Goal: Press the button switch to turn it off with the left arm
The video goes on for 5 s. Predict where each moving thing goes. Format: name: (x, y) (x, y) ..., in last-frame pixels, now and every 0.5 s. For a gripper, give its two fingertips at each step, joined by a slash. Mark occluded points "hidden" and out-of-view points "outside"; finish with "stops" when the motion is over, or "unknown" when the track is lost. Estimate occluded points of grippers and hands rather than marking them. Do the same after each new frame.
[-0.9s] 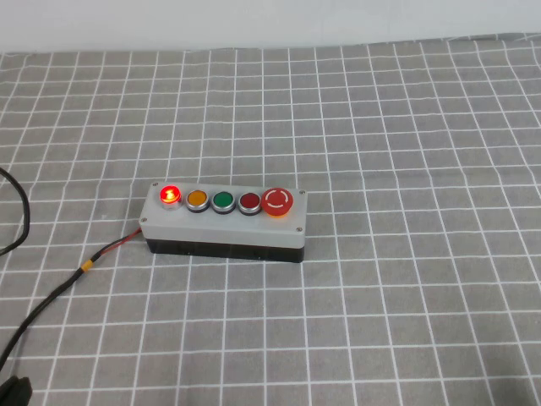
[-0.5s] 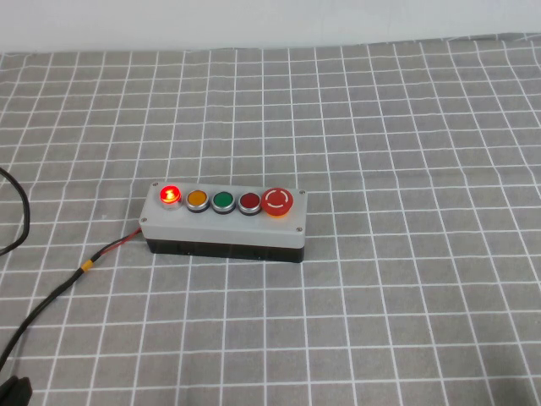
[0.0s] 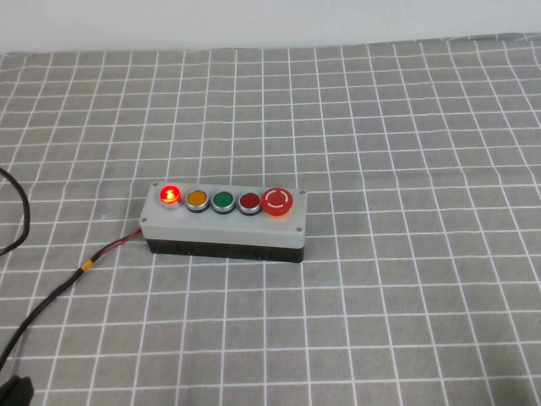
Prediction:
robot's left gripper: (21, 396)/(21, 396) outside (38, 341)/(38, 341) (120, 248)/(120, 248) (159, 174)/(159, 174) (174, 194)/(174, 194) (174, 193)/(174, 193) (175, 194)/(175, 194) (170, 178)/(170, 178) (133, 82)/(133, 82) (53, 185)/(53, 185)

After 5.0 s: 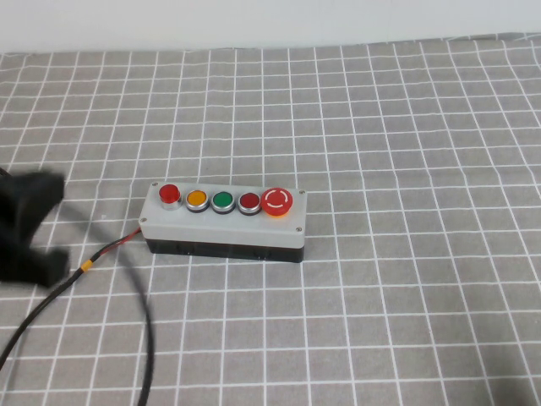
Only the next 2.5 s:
robot's left gripper: (53, 185)/(53, 185) (30, 320)/(30, 320) (20, 324)/(20, 324) (20, 329)/(20, 329) outside (5, 395)/(5, 395)

